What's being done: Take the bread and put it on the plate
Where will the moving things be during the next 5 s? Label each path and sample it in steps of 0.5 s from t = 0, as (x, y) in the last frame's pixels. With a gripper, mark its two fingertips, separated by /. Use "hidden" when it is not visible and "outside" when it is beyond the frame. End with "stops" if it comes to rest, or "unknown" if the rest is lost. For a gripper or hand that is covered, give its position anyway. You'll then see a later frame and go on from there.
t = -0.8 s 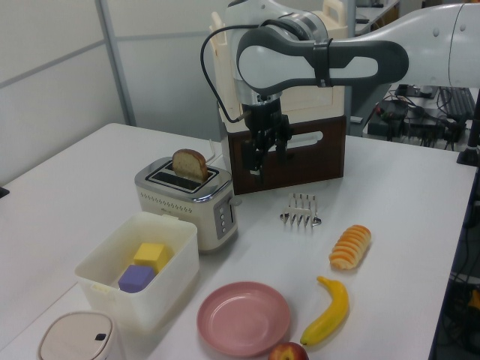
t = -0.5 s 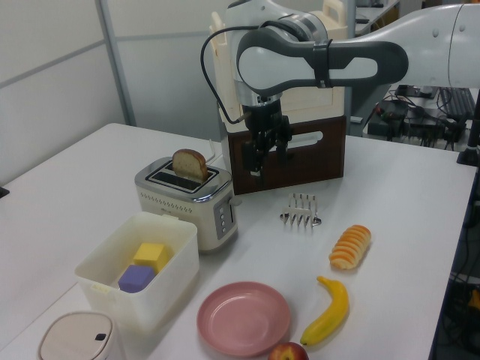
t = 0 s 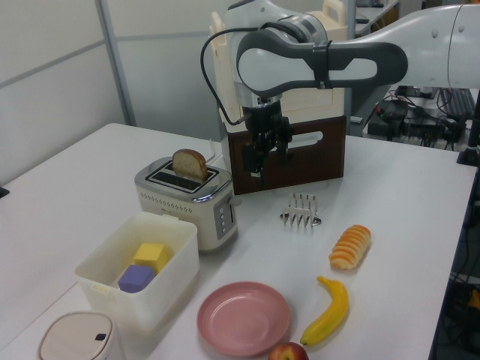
slice of bread: (191, 178) (191, 178) (191, 178) (191, 178) (191, 178) (190, 179) (185, 166) (177, 142) (191, 162) (231, 222) (246, 272)
gripper: (282, 165)/(261, 184) (276, 168)/(255, 187) (259, 165)/(238, 183) (230, 150)/(207, 164) (215, 160)/(191, 173) (203, 161)/(184, 171) (190, 154)/(186, 155) (176, 120)/(172, 121) (193, 142)/(189, 144) (228, 201)/(226, 204) (236, 256)/(235, 259)

